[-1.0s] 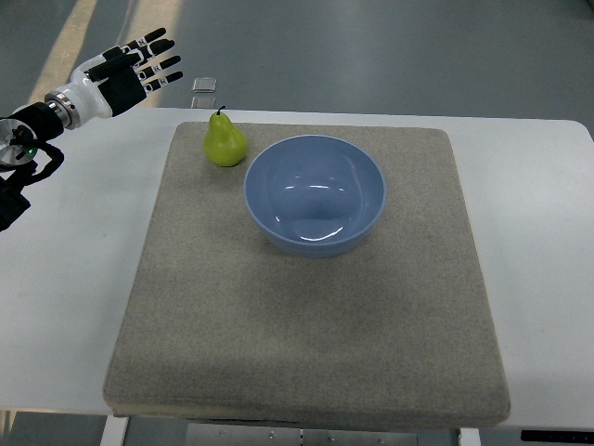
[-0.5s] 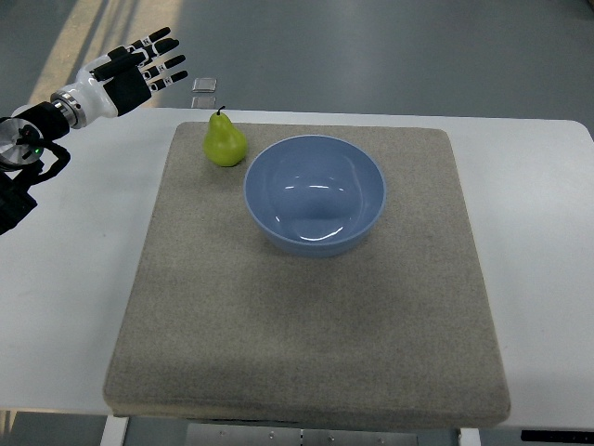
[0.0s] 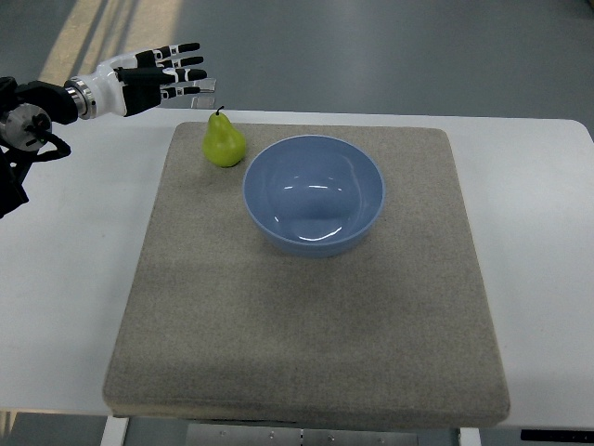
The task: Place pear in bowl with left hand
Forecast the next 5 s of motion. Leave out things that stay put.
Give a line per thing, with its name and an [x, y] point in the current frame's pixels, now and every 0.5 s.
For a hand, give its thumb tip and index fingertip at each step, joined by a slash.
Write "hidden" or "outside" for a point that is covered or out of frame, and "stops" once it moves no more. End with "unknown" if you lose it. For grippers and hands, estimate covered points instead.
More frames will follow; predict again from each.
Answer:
green pear: [225, 141] [225, 141] [226, 141] [227, 142] [228, 144] [238, 128] [271, 102] [303, 155] [315, 193] [320, 217] [321, 216]
black and white robot hand: [206, 74]/[199, 46] [214, 123]/[225, 67] [219, 155]/[237, 97] [223, 169]/[244, 112] [228, 171]/[246, 119] [239, 156]/[255, 115] [268, 136]/[294, 90] [293, 188]/[329, 148] [302, 197]/[353, 138] [303, 91]/[331, 3] [213, 34]/[209, 3]

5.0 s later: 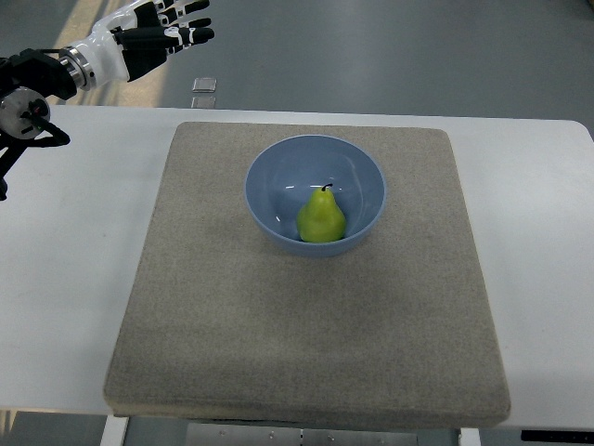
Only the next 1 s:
black and white robot hand: [213, 33]/[209, 3] [204, 39]/[202, 8] [181, 47]/[185, 30]

